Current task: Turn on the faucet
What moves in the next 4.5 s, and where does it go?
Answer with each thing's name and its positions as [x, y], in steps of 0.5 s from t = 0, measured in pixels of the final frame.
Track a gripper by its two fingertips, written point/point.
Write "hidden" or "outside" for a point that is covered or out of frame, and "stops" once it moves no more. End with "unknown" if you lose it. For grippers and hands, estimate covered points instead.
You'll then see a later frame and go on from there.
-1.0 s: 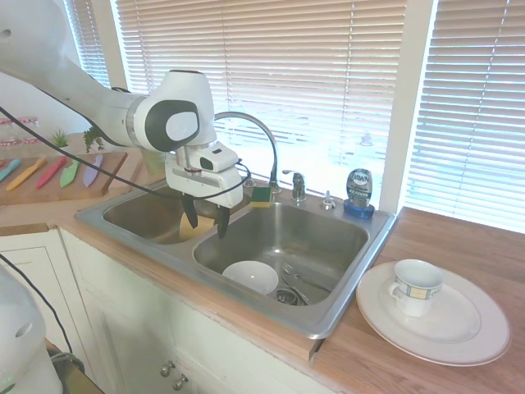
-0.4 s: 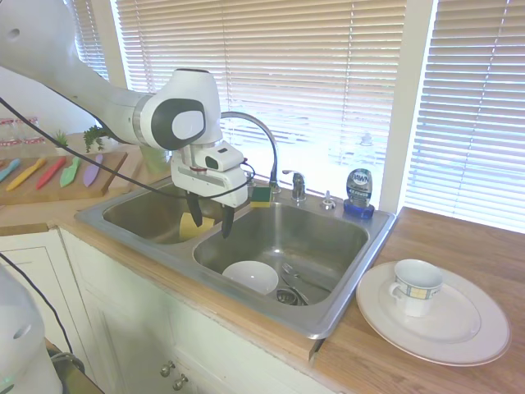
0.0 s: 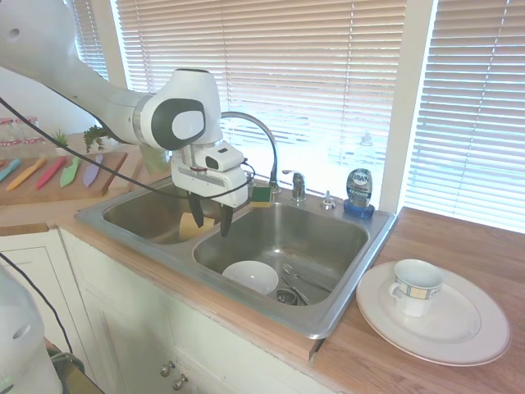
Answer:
gripper: [227, 237]/[202, 226] [222, 235]/[207, 228] [222, 225]/[217, 223] [243, 205]/[243, 205] [271, 193]/[271, 193] [277, 184]/[277, 184] [287, 172]/[287, 172] [290, 166]/[290, 166] [288, 169]/[288, 169] [276, 194]/[276, 194]

